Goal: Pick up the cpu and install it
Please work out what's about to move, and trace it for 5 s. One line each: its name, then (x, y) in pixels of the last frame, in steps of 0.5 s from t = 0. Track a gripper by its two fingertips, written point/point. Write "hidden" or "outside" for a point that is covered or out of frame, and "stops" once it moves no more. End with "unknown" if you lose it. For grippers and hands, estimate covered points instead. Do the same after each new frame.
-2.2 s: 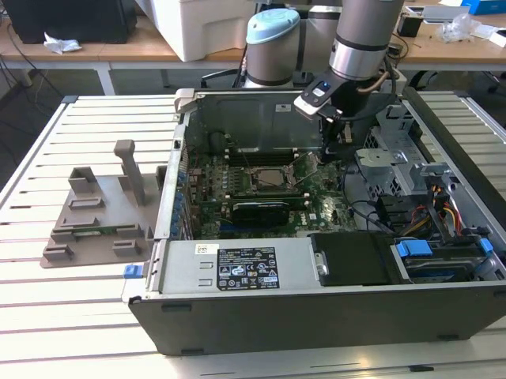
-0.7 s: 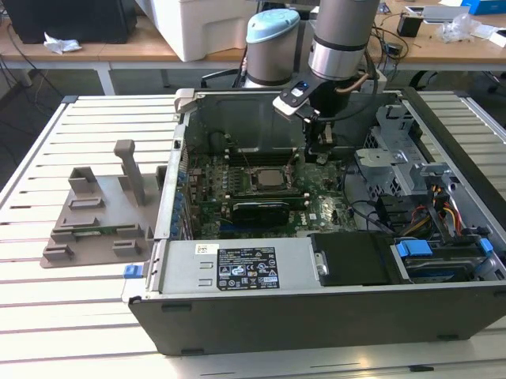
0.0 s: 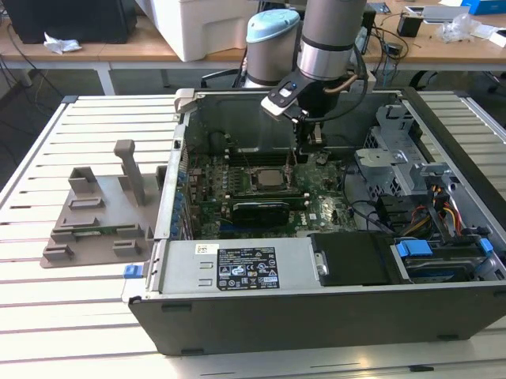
metal CPU socket cover: (289, 166) (270, 177) stops
gripper: (297, 163)/(297, 163) (292, 163)/(292, 163) (284, 166)/(284, 165) (271, 171)/(271, 171) (261, 176)/(261, 176) (257, 178)/(257, 178) (256, 179)/(256, 179) (256, 175)/(256, 174) (267, 173)/(267, 173) (274, 170)/(274, 169) (275, 158)/(275, 158)

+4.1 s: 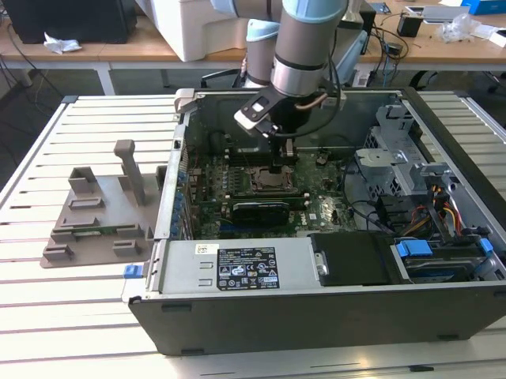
gripper: (270, 173)/(270, 173) (274, 168)/(274, 168) (275, 156)/(275, 155) (276, 150)/(276, 150) (276, 150)/(276, 150) (276, 150)/(276, 150) (276, 150)/(276, 150) (276, 151)/(276, 151) stops

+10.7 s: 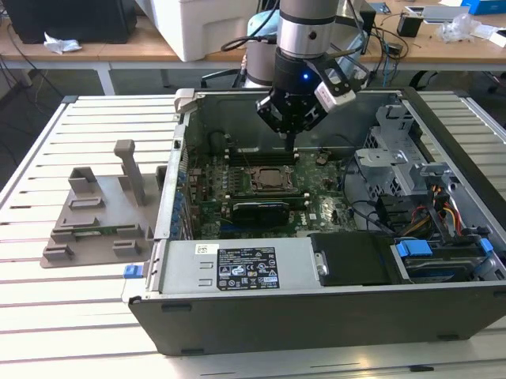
thin metal socket lever: (246, 159) (246, 159) (246, 159) (246, 159) (246, 159) (246, 159) (246, 159) (247, 159) (253, 159) (259, 159) (266, 159)
gripper: (285, 150)/(285, 150) (283, 150)/(282, 150) (263, 151)/(263, 151) (249, 151)/(249, 151) (232, 150)/(231, 150) (227, 150)/(226, 150) (230, 148)/(229, 148) (238, 148)/(237, 148) (248, 148)/(247, 148) (249, 147)/(249, 147) (254, 151)/(253, 151)

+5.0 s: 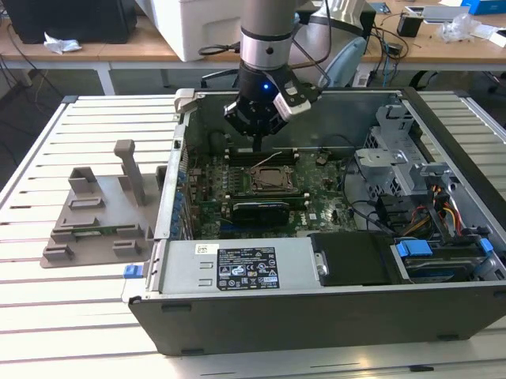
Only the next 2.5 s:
gripper: (254, 151)/(253, 151) (256, 155)/(255, 155) (256, 158)/(255, 158) (259, 159)/(258, 159) (263, 160)/(263, 160) (268, 161)/(268, 161)

